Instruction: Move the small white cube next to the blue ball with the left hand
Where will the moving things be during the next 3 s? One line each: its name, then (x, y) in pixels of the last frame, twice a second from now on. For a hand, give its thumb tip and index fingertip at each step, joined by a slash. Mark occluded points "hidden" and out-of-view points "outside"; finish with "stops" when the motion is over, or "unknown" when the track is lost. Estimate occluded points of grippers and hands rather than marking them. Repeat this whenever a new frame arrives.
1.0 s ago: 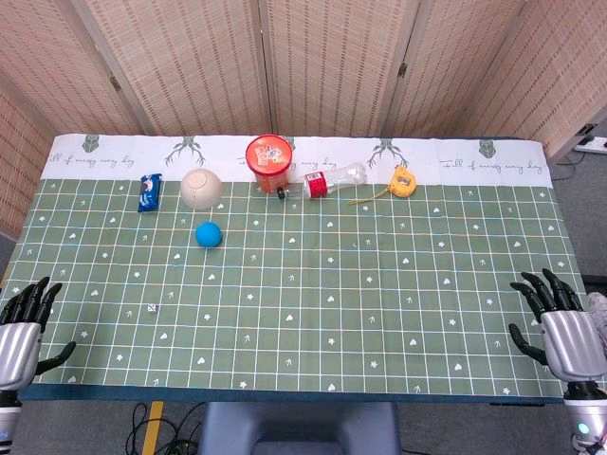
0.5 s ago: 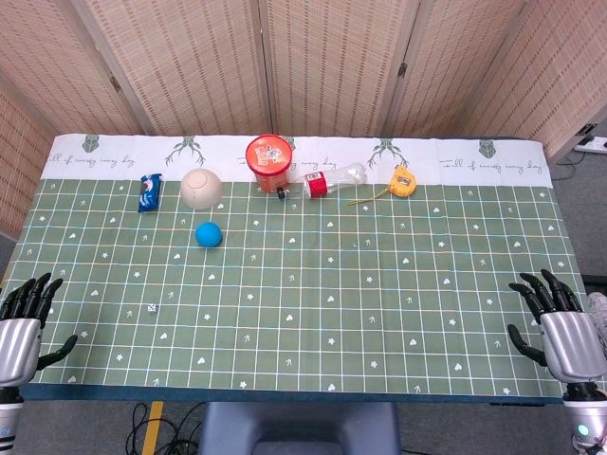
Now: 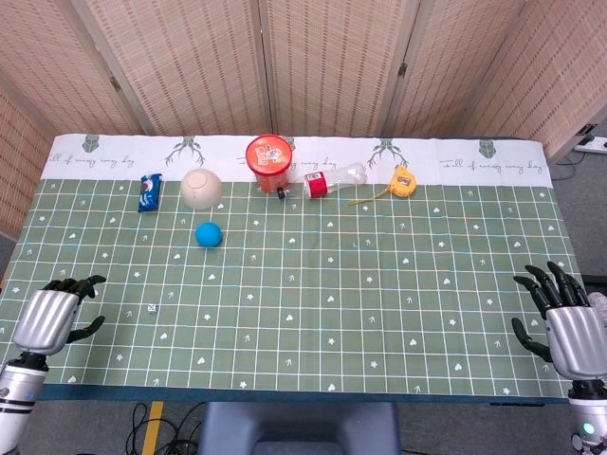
small white cube: (152, 308) (152, 308) (152, 308) (152, 308) (156, 306) (165, 301) (210, 264)
left hand: (103, 318)/(104, 280) (134, 314)/(139, 285) (147, 315)/(150, 291) (151, 312)/(152, 297) (154, 310)/(155, 301) (164, 307)/(164, 296) (174, 289)/(160, 236)
right hand: (514, 318)/(514, 278) (521, 320)/(522, 279) (523, 319)/(524, 279) (523, 319)/(525, 279) (525, 319)/(526, 279) stops

